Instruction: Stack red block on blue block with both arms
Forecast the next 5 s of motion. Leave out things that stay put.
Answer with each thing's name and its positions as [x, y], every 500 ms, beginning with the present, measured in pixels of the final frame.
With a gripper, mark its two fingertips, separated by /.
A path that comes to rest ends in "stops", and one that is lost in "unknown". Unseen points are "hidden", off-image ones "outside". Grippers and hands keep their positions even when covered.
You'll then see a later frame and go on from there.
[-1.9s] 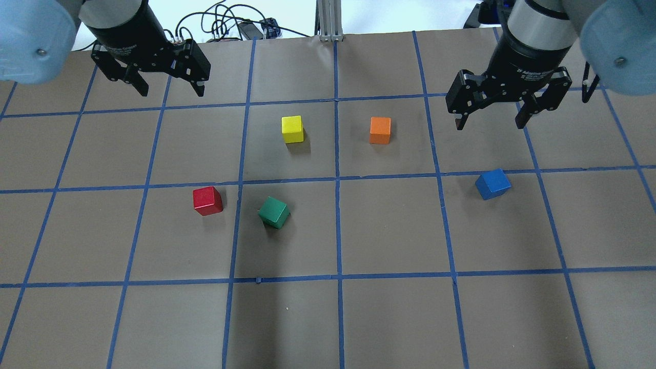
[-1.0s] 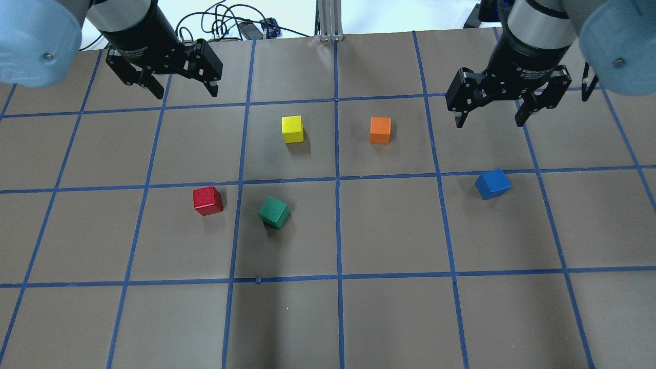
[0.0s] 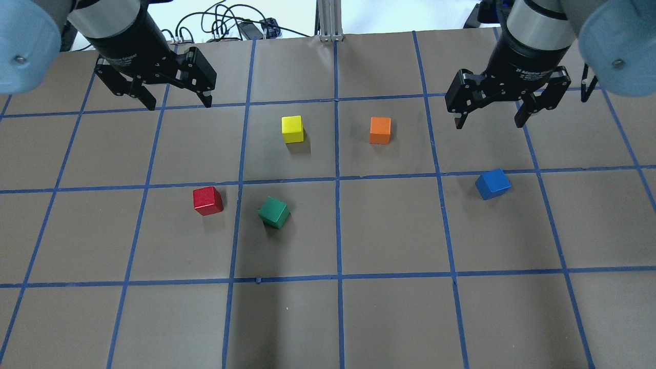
red block: [207, 201] [207, 201] [207, 201] [207, 201] [207, 201] [207, 201] [205, 200] [210, 180] [249, 139] [311, 151] [334, 165]
robot's left gripper: [156, 107]/[208, 103] [151, 105]/[204, 102] [143, 117]/[196, 113] [147, 149]/[192, 142] [179, 190]/[217, 185] [190, 205]/[226, 200] [196, 203]/[216, 201] [199, 182]/[220, 180] [240, 142]/[262, 139] [303, 151]/[325, 149] [327, 167]/[348, 165]

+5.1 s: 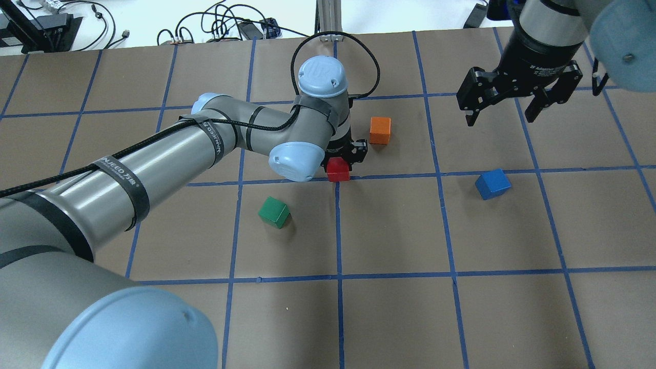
robot's left gripper: [328, 168]/[349, 167] [328, 172]/[348, 170] [317, 157]/[350, 154] [275, 127]/[315, 123] [203, 103]/[250, 100] [150, 102]/[203, 98] [149, 104]/[202, 101] [148, 106]/[201, 103] stops
robot's right gripper: [471, 121]/[526, 118] [471, 121]/[526, 118] [466, 120]/[520, 117] [452, 108]/[503, 107] [380, 113]/[425, 113] [342, 131]/[383, 129] [319, 146]/[357, 144] [319, 158]/[356, 156] [323, 167]/[358, 165] [328, 172]/[355, 170] [337, 163]/[359, 163]

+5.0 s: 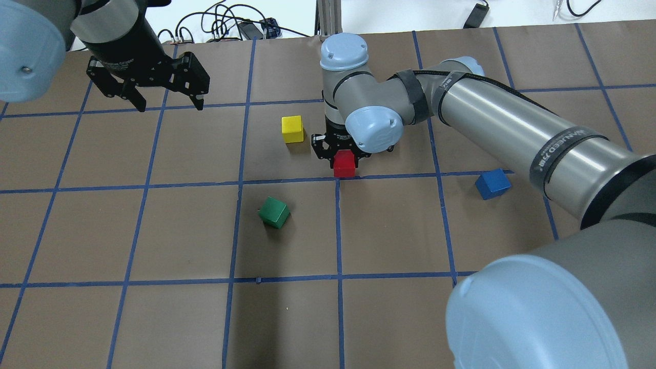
red block: [344, 164] [390, 147] [453, 144] [506, 156] [511, 167] [506, 169] [501, 170] stops
robot's right gripper: [336, 165]/[357, 164] [377, 140]/[401, 142] [440, 140]/[466, 140] [496, 158]/[520, 154] [503, 169]/[526, 164] [497, 171]/[518, 166] [492, 171]/[513, 167] [493, 173]/[514, 168] [493, 174]/[514, 169] [489, 175]/[518, 169] [499, 170]/[537, 160]

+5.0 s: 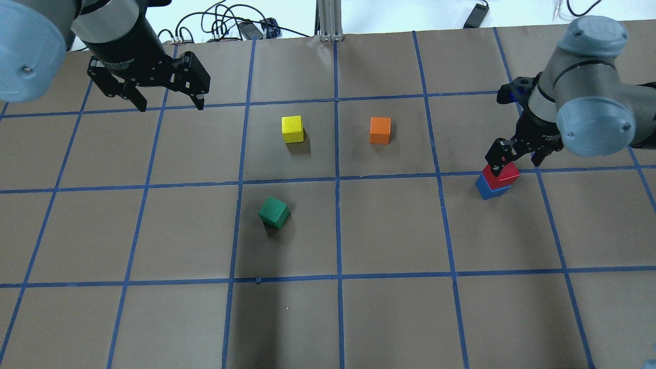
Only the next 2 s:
robot's right gripper: [497, 171]/[535, 162] [517, 149]/[564, 140] [476, 134]/[531, 129] [454, 138]/[509, 134] [455, 138]/[510, 134]

